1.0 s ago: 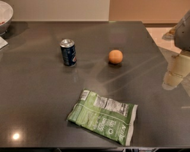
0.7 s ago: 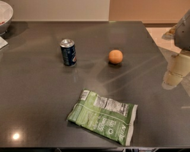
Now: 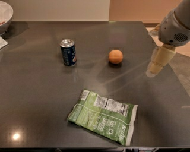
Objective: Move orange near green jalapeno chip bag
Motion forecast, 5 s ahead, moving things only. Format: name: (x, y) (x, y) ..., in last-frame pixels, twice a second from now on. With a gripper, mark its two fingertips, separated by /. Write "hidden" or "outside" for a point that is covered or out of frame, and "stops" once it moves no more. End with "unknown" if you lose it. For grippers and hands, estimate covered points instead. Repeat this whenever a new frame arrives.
orange: (115, 57) (115, 57) (115, 57) (115, 57) (115, 57) (115, 56) (117, 58) (120, 61) (122, 66) (121, 75) (119, 79)
robot gripper: (150, 75)/(150, 34) (136, 71)/(137, 36) (126, 68)/(127, 39) (122, 68)/(123, 41) (118, 67)/(119, 46) (116, 63)/(117, 50) (118, 64)/(117, 53) (121, 68)/(119, 56) (124, 74)/(121, 60) (123, 83)/(119, 69) (122, 87)/(117, 73)

